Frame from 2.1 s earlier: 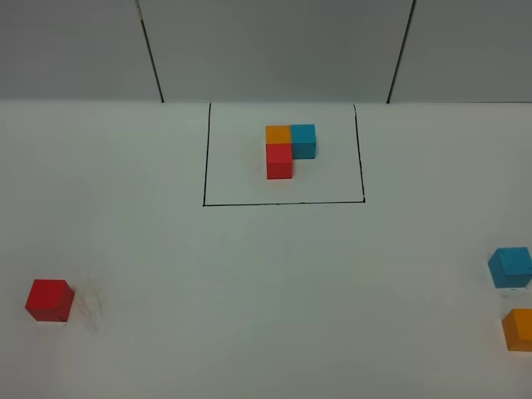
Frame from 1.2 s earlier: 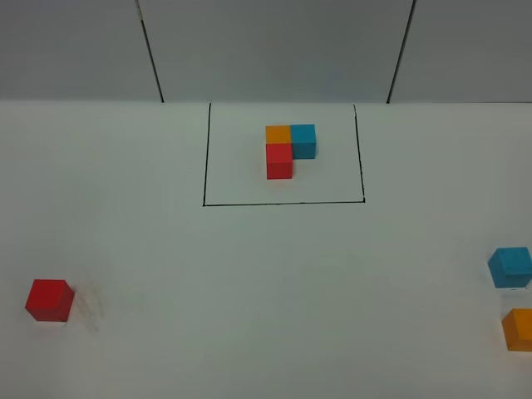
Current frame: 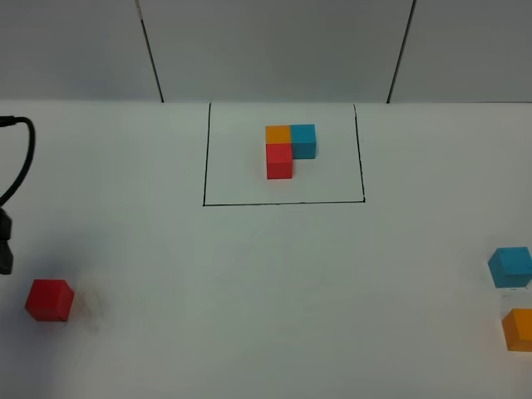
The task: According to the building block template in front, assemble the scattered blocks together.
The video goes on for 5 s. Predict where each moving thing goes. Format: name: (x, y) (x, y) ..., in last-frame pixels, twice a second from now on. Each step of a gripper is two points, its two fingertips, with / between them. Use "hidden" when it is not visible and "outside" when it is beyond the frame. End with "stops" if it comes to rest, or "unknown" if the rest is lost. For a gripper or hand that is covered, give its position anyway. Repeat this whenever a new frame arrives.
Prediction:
red cube: (50, 300) (50, 300) (50, 300) (50, 300) (50, 300) (50, 300) (49, 298) (87, 286) (243, 272) (259, 288) (272, 299)
left gripper: (8, 273)/(0, 281) (61, 276)/(0, 283) (74, 293)/(3, 301) (76, 297)/(7, 305) (75, 299)/(10, 306) (75, 302)/(14, 309) (69, 306)/(22, 305) (95, 299)/(76, 274) (241, 292)/(241, 257) (258, 306)/(258, 272) (272, 319)/(273, 282)

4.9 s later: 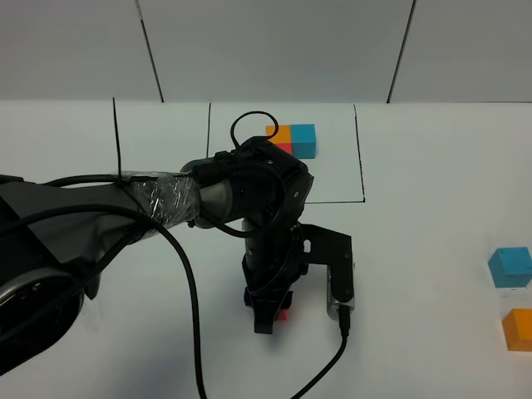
left gripper: (270, 317)/(271, 283) (280, 326)/(281, 279) (224, 183)/(248, 170) outside outside outside outside outside outside outside outside

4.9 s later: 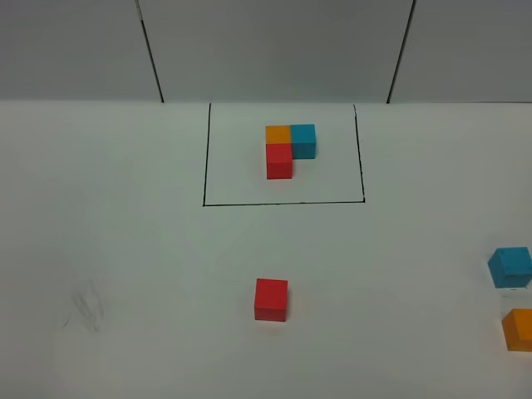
orange cube: (524, 330) (524, 330) (524, 330) (524, 330) (524, 330) (524, 330) (524, 330) (529, 315) (476, 286) (409, 254) (352, 236)
right gripper: outside outside outside outside (514, 327)/(530, 327) (498, 331)/(530, 331) (493, 338)/(530, 337) (510, 320)/(530, 319) (458, 290)/(484, 289) (389, 257)/(425, 256) (332, 239)/(373, 238)

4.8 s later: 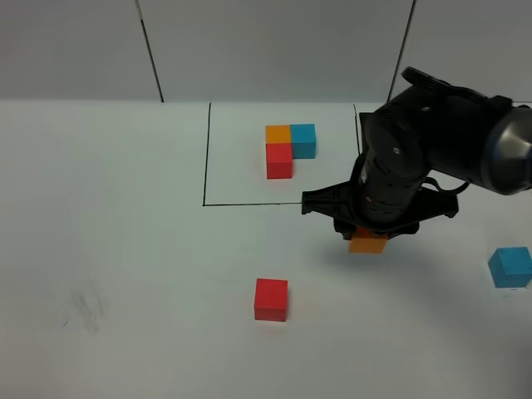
orange cube: (368, 234) (328, 240) (292, 246) (278, 258) (283, 269) (278, 271) (273, 273) stops
right gripper: (347, 237)/(389, 236) (308, 242)/(348, 242) (273, 249)/(312, 249) (259, 261)/(297, 260) (263, 272)/(302, 271) (258, 275)/(296, 274) (253, 279)/(292, 278) (253, 279)/(291, 278) (253, 279)/(291, 278) (249, 288)/(310, 285) (210, 244)/(288, 228)

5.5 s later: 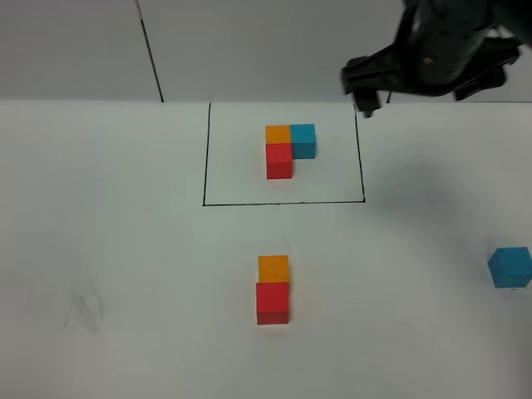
blue cube: (510, 268) (510, 268) (510, 268) (510, 268) (510, 268) (510, 268) (511, 268) (482, 269) (423, 270) (380, 260) (337, 250)
right gripper: (367, 116)/(459, 99) (523, 148)/(530, 144) (496, 254)/(530, 251) (482, 248)/(530, 244) (480, 257)/(530, 254) (479, 272)/(530, 269) (488, 276)/(530, 273) (472, 280)/(494, 266) (423, 289)/(424, 256) (382, 279)/(381, 246) (340, 268)/(338, 236)

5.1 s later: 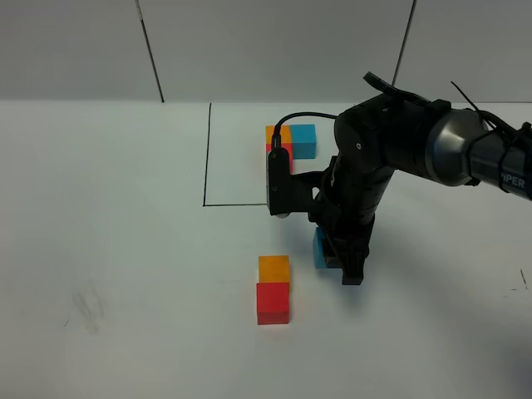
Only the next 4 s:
blue cube: (330, 249) (315, 257) (308, 265) (307, 269) (305, 270) (303, 275) stops
right gripper: (333, 267)/(332, 234) (318, 275)/(317, 243) (312, 283)/(311, 250) (310, 286)/(309, 254) (309, 288)/(308, 255) (304, 293)/(304, 261) (303, 294)/(303, 261) (314, 307)/(311, 252) (358, 259)/(363, 214)

